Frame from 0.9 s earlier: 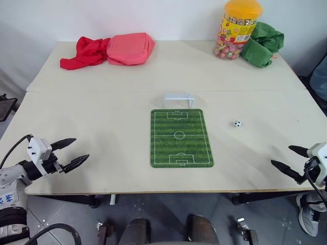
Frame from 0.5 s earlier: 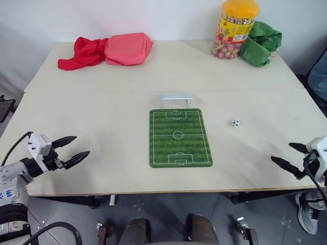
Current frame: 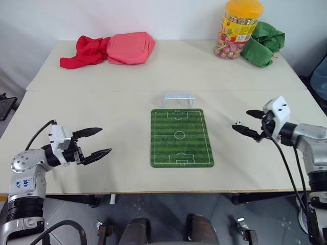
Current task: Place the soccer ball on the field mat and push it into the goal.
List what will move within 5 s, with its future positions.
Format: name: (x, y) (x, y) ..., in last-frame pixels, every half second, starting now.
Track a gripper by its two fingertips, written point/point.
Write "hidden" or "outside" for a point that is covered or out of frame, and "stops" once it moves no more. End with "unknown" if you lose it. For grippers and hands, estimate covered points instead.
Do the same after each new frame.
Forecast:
small soccer ball: (237, 123) (237, 123) (222, 124) (200, 134) (183, 154) (179, 159) (178, 158) (179, 157) (179, 157) (178, 151) (176, 144)
left gripper: (103, 129)/(112, 149) (109, 127)/(116, 149) (113, 130)/(119, 153) (119, 137)/(123, 160) (116, 148)/(120, 172) (111, 153)/(116, 177) (110, 152)/(116, 175) (110, 148)/(116, 171) (111, 144)/(117, 167) stops
right gripper: (246, 112)/(231, 126) (237, 116)/(224, 127) (219, 118)/(212, 128) (193, 131)/(192, 140) (176, 152)/(176, 160) (172, 157)/(174, 165) (171, 156)/(172, 164) (170, 153)/(173, 166) (170, 143)/(172, 158) (171, 141)/(173, 153) (172, 142)/(173, 149)

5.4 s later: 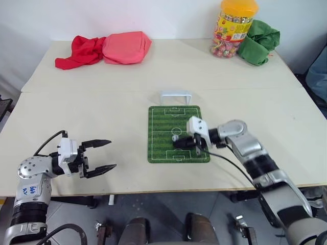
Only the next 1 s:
small soccer ball: (175, 138) (174, 115) (175, 100)
left gripper: (111, 141)/(117, 164) (108, 136)/(115, 157) (104, 130)/(113, 148)
right gripper: (173, 143)/(173, 145) (201, 131)/(201, 138) (232, 134)/(231, 146)

